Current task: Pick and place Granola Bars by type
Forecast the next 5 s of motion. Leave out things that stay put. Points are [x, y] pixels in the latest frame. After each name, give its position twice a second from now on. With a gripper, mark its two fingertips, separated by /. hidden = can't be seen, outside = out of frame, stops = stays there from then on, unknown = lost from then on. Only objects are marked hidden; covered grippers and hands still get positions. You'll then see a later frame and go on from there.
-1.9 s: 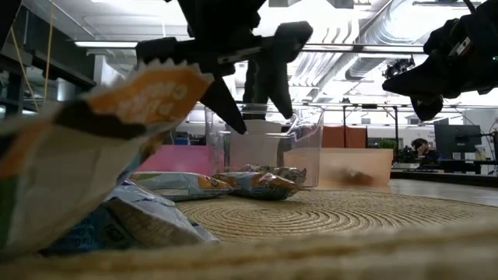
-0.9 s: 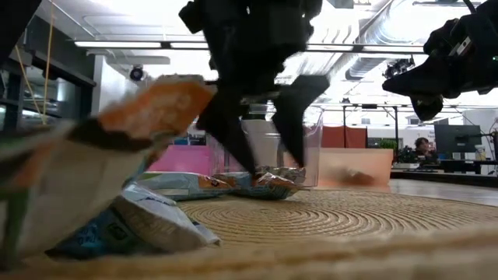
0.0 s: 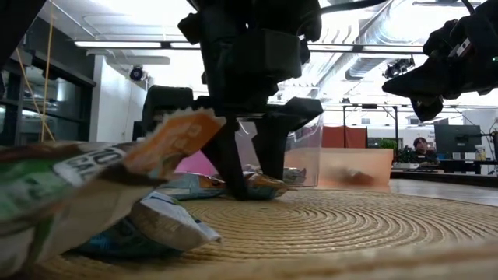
light blue and orange granola bar: [251, 186] [249, 186] [281, 119] hidden hidden hidden hidden [174, 5] [173, 33] [170, 79] [166, 114]
green and orange granola bar: [74, 193] [76, 198] [77, 210] [78, 218] stops
robot's left gripper: [274, 174]/[242, 178] [269, 176]/[247, 178] [309, 119]/[293, 117] outside outside outside outside outside [176, 20]/[183, 18] [182, 77]/[189, 74] [174, 112]/[182, 109]

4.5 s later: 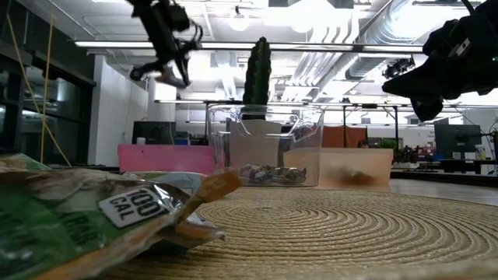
light blue and orange granola bar: [170, 79] [166, 114] [164, 135] [163, 155] [162, 171] stops
robot's left gripper: [182, 77]/[189, 74] [174, 112]/[182, 109] [163, 136]/[173, 134] [161, 144]/[171, 143] [173, 135]/[189, 129] [189, 50]/[198, 33] outside [195, 19]/outside [162, 118]/[183, 107] [142, 119]/[154, 107] [140, 133]/[146, 120]

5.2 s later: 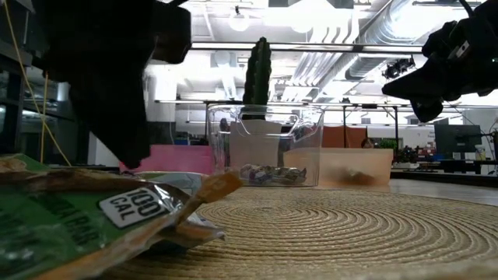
light blue and orange granola bar: [167, 185] [168, 184] [168, 184] [171, 159] [159, 179] [156, 185] [156, 185] [155, 185] [153, 186] [147, 182] [119, 162]
dark blue and white granola bar: [140, 219] [135, 209] [138, 206] stops
green and orange granola bar: [78, 218] [91, 225] [109, 228] [116, 224] [117, 222] stops
robot's left gripper: [138, 144]/[144, 129] [121, 180]/[137, 178] [122, 181]/[131, 180] [138, 133]/[140, 131] [208, 52]/[213, 44] [176, 96]/[181, 89] [165, 124]/[173, 113] [146, 144]/[147, 135] [158, 173]/[158, 169] [158, 187]/[155, 190] [154, 176]/[152, 176]

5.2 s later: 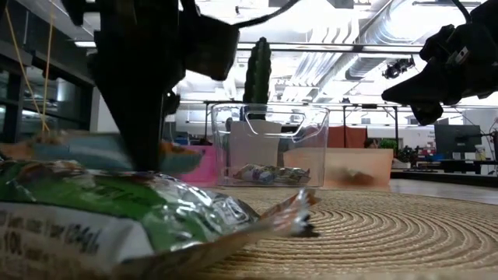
light blue and orange granola bar: [107, 154] [125, 57] hidden hidden hidden hidden hidden [170, 29] [172, 90] [164, 127] [163, 144]
robot's left gripper: [151, 151]/[148, 147] [168, 61]/[163, 48] outside outside outside outside outside [172, 30]/[178, 29] [176, 91]/[182, 90] [167, 133]/[174, 132] [170, 141]/[177, 140]

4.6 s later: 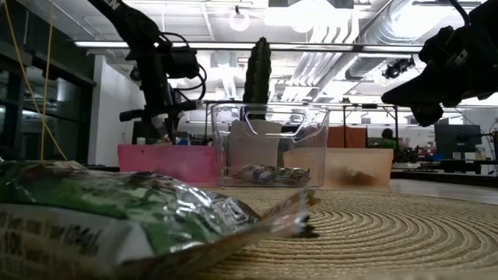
light blue and orange granola bar: [162, 134] [163, 146] [163, 167] stops
robot's left gripper: [167, 135]/[174, 135] [170, 142]/[178, 141] [179, 133]/[190, 130] [191, 56]/[195, 42] outside outside [97, 43]/[32, 5] [124, 72]/[50, 46] [130, 93]/[56, 76] [137, 106]/[65, 95] [132, 148]/[54, 146]

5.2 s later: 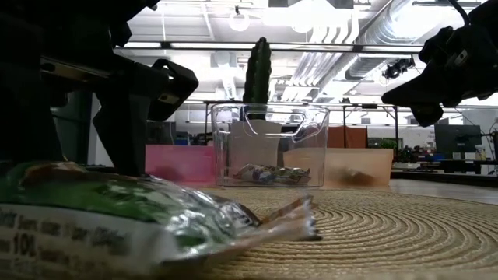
dark blue and white granola bar: [138, 205] [138, 204] hidden [152, 200] [185, 134] [218, 68] [251, 2] hidden hidden [235, 4] [252, 54]
green and orange granola bar: [124, 222] [128, 224] [144, 218] [142, 230] [133, 231] [125, 232] [117, 233] stops
robot's left gripper: [129, 148]/[48, 146] [91, 149]/outside [118, 195]/[35, 204] [109, 200]/[67, 205] [143, 136]/[120, 135] [202, 98]/[196, 99] [250, 6]/[254, 2] outside outside outside [248, 49]/[255, 46]

